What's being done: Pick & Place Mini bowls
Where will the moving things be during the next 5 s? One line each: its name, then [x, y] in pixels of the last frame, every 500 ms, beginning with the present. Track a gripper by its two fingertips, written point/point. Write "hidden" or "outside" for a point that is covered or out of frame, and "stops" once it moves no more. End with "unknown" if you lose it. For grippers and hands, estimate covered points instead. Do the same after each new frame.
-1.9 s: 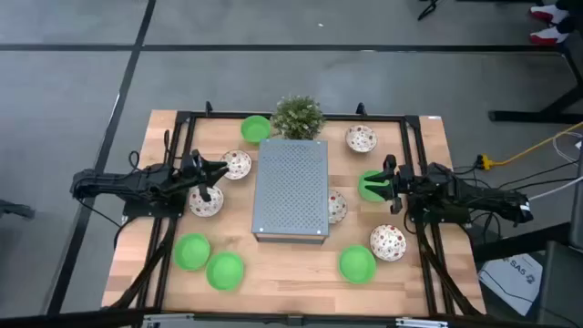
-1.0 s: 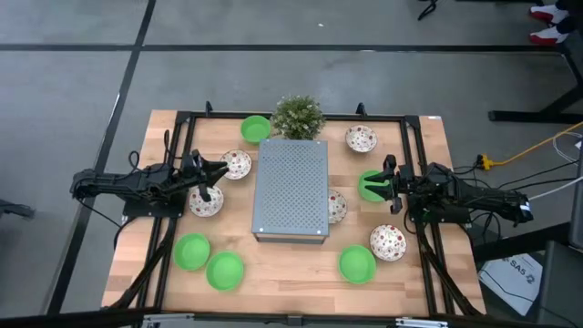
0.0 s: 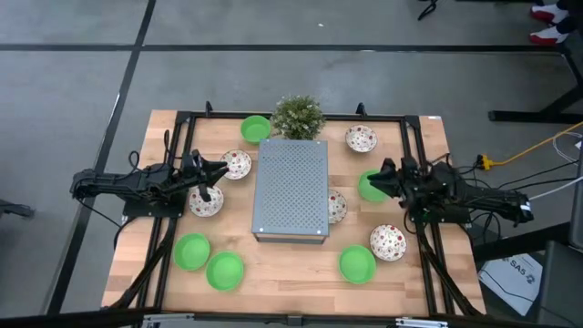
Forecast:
robot's right gripper: [370, 183]/[368, 178] [364, 174]/[363, 167] [351, 192]/[348, 186] [341, 245]/[340, 240] [347, 282]/[349, 277] [344, 278]/[347, 272] [341, 278]/[343, 272] [341, 277]/[344, 271] [345, 276]/[349, 271] [346, 275]/[347, 274] [341, 281]/[341, 281]

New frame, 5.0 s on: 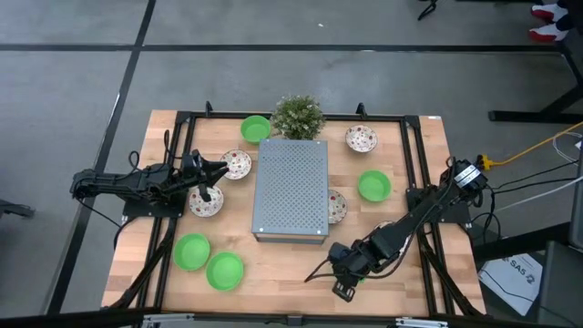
green bowl: [352, 261] [319, 227] [293, 180] [292, 154] stops
robot's right gripper: [341, 281]/[341, 281] [324, 264]/[324, 264] [293, 195]/[293, 195] [297, 171]/[297, 170] [301, 171]/[301, 171] [298, 164]/[298, 163] [299, 167]/[298, 159] [296, 166]/[295, 155] [305, 181]/[303, 170] [325, 205]/[322, 194] [353, 209]/[353, 199]

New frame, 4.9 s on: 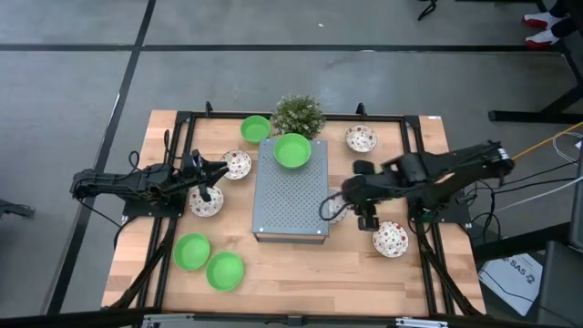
white floral bowl: [390, 240] [390, 240] [390, 240] [390, 240] [390, 240] [388, 239] hidden [352, 217] [319, 204] [305, 204] [299, 197]
robot's right gripper: [348, 209]/[347, 198] [368, 226]/[372, 219] [372, 242]/[379, 236] [369, 249]/[376, 244] [370, 252]/[377, 247] [374, 251]/[375, 251] [357, 251]/[357, 251] [341, 229]/[342, 228] [317, 221]/[317, 220] [315, 219]/[314, 218] [308, 206]/[307, 205]

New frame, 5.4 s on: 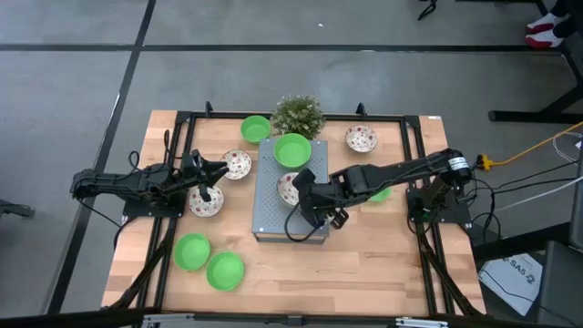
robot's right gripper: [308, 202]/[306, 201] [309, 209]/[306, 204] [308, 209]/[304, 203] [301, 204]/[296, 197] [300, 204]/[296, 197] [300, 204]/[296, 197] [301, 207]/[297, 199] [322, 198]/[319, 189] [338, 211]/[334, 203] [330, 222]/[325, 215] [335, 222]/[334, 215]

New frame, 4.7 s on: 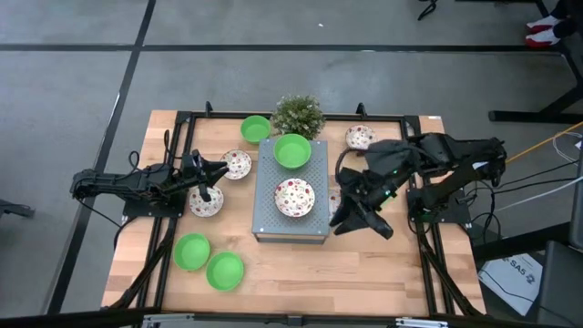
robot's right gripper: [336, 230]/[332, 223] [338, 215]/[338, 208] [343, 205]/[346, 197] [347, 203]/[350, 196] [355, 213]/[358, 206] [374, 209]/[377, 202] [370, 209]/[374, 202] [363, 205]/[368, 199] [365, 203]/[370, 197] [365, 209]/[369, 204] [379, 199]/[384, 194]

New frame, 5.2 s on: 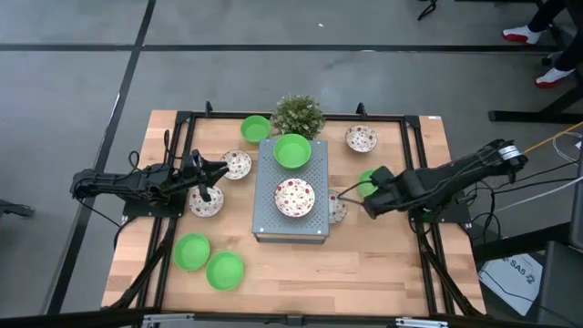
green bowl: [373, 185] [373, 185] [373, 185] [373, 185] [374, 185] [371, 179] [367, 168] [362, 158] [335, 133] [306, 143] [295, 143]
robot's right gripper: [375, 196]/[381, 192] [371, 201]/[376, 198] [363, 197]/[368, 193] [360, 197]/[365, 193] [361, 199]/[366, 194] [365, 202]/[368, 199] [365, 202]/[366, 202] [357, 184]/[357, 183] [327, 151]/[327, 151] [304, 162]/[304, 161] [297, 159]/[297, 158]

